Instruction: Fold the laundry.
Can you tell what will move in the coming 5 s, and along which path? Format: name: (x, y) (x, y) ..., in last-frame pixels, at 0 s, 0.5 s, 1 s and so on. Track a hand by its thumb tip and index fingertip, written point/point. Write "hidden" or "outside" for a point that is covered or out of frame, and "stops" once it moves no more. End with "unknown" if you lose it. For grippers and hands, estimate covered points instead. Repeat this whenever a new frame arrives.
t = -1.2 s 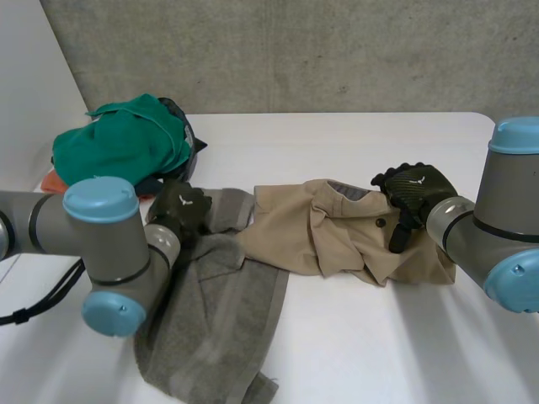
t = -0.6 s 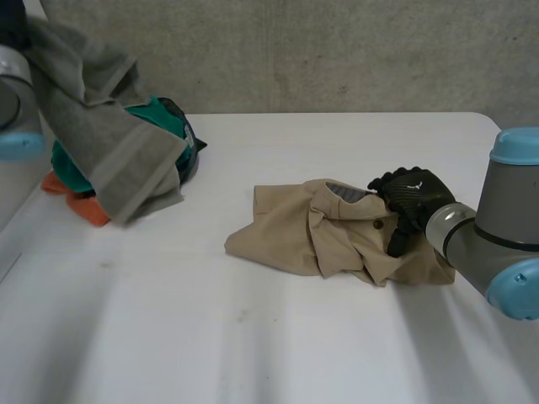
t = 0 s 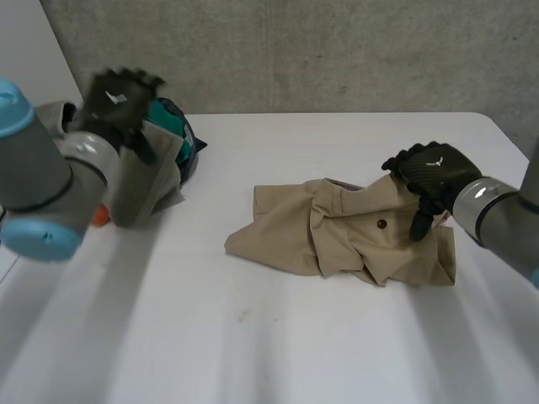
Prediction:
khaki shorts: (346, 230) (350, 225) (329, 176) (312, 176) (335, 234) (352, 265) (347, 263) (307, 64) (312, 126) (316, 189) (303, 193)
left robot hand: (153, 162)/(163, 82) (235, 254)/(251, 195) (233, 176)/(242, 145) (217, 165)/(229, 135) (220, 227)/(238, 180) (215, 234)/(238, 171) (246, 243)/(260, 219) (180, 8)/(189, 0) (191, 112)/(202, 94) (202, 217)/(216, 187) (193, 229)/(206, 205)
right robot hand: (415, 237)/(383, 167) (371, 233)/(320, 186) (366, 168)/(338, 137) (401, 198)/(377, 167) (409, 245)/(379, 200) (415, 226)/(382, 159) (385, 248)/(371, 219) (415, 36)/(404, 10) (404, 137)/(382, 98) (392, 237)/(361, 185) (400, 210)/(379, 178)

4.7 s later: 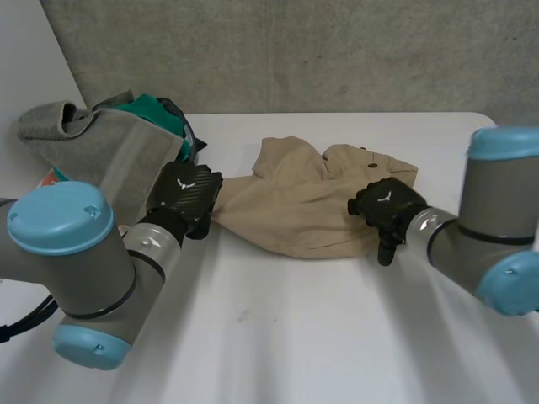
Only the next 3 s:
khaki shorts: (317, 201) (304, 202) (324, 247) (331, 225) (338, 203) (333, 199) (312, 225)
left robot hand: (203, 234)/(216, 202) (189, 228)/(202, 206) (188, 234)/(201, 204) (212, 239)/(223, 195) (237, 243)/(245, 186) (234, 241)/(241, 186) (188, 228)/(197, 201)
right robot hand: (384, 263)/(351, 212) (405, 198)/(387, 175) (398, 219)/(380, 200) (385, 192)/(367, 172) (373, 166)/(353, 143) (378, 169)/(358, 147) (410, 217)/(392, 198)

